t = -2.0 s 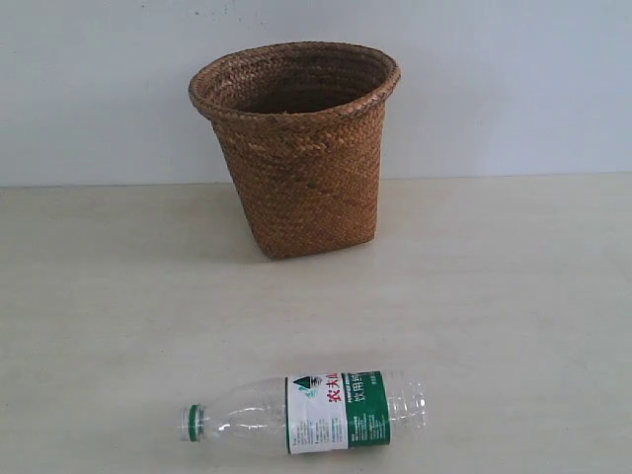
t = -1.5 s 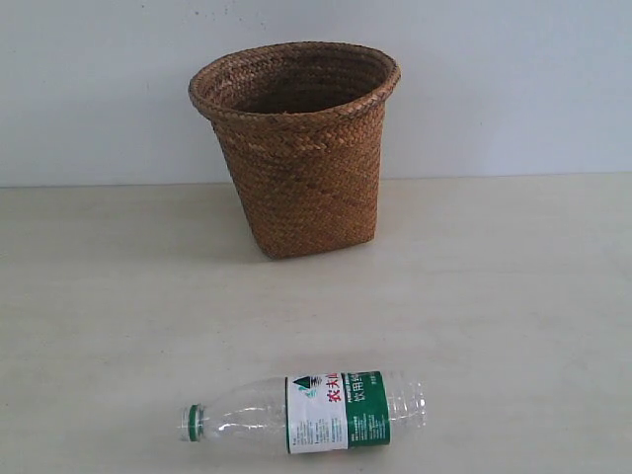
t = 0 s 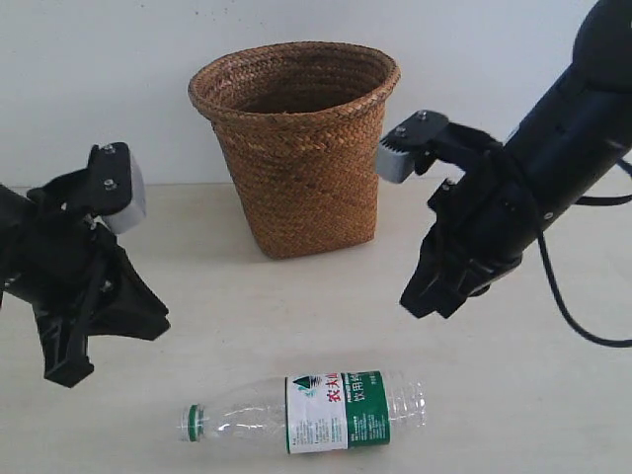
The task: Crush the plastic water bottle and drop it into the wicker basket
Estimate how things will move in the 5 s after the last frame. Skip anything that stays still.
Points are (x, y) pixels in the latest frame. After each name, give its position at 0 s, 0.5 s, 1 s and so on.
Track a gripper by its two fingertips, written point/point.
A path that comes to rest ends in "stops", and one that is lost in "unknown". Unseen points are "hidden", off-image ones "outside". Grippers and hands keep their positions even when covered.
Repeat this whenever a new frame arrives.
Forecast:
robot's left gripper: (162, 318)/(163, 328) (182, 367)/(175, 439) (202, 385)/(194, 454) (201, 409)/(193, 454) (200, 416)/(194, 448) stops
robot's right gripper: (407, 307)/(407, 307) (385, 332)/(385, 332) (376, 328)/(376, 328) (375, 325)/(375, 325) (360, 318)/(360, 318) (318, 355)/(318, 355) (302, 378)/(302, 378) (309, 407)/(309, 407) (307, 418)/(307, 418) (294, 380)/(294, 380) (267, 369)/(267, 369)

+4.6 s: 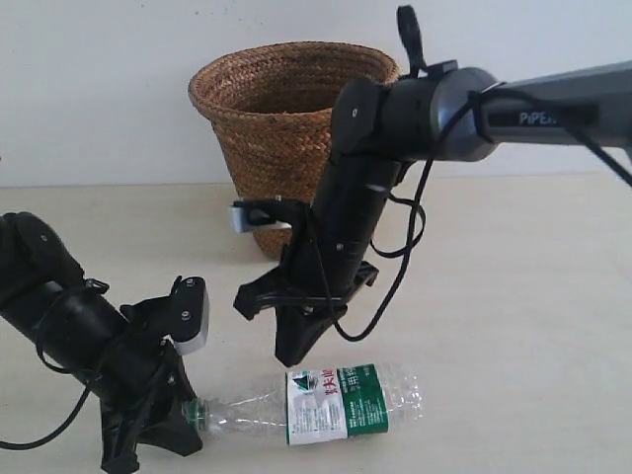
clear plastic water bottle with green and white label: (304, 406) (303, 407) (301, 419) (301, 424) (302, 419) (304, 414) (302, 417) (306, 412) (305, 404) (336, 356) (351, 192)
robot's left gripper: (198, 419)/(195, 451) (198, 419)/(195, 450) (194, 423)/(191, 454) (196, 422)/(192, 453) (197, 418)/(195, 449) (198, 418)/(196, 449) (199, 418)/(197, 448) (199, 419)/(197, 449) (199, 416)/(197, 446) (227, 375)/(226, 404) (241, 235)/(246, 258)
robot's right gripper: (286, 362)/(286, 362) (273, 385)/(273, 385) (276, 436)/(276, 436) (279, 415)/(279, 415) (297, 328)/(297, 328) (367, 405)/(367, 405) (360, 431)/(360, 431) (363, 414)/(363, 414) (429, 270)/(429, 270) (579, 338)/(579, 338) (558, 332)/(558, 332)

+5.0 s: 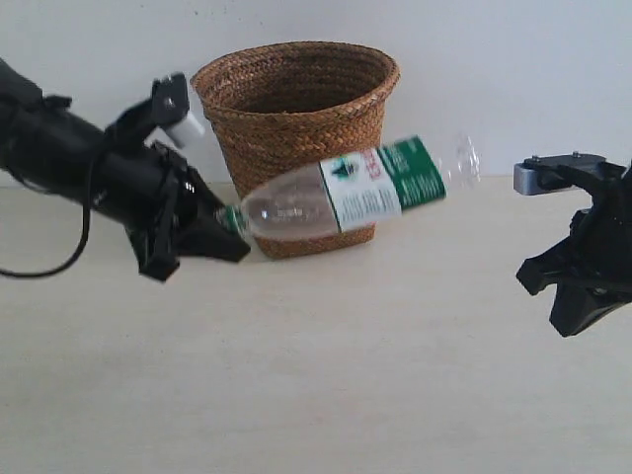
clear plastic water bottle with green and white label: (351, 192) hidden hidden (314, 164) stops
robot's left gripper: (241, 235)/(246, 258) (201, 2)/(261, 35) (210, 83)/(216, 89) (114, 169)/(118, 171) (39, 180)/(44, 182) outside outside outside outside outside outside
robot's right gripper: (558, 332)/(558, 332) (537, 322)/(537, 322) (527, 299)/(527, 299) outside outside outside outside outside outside stops

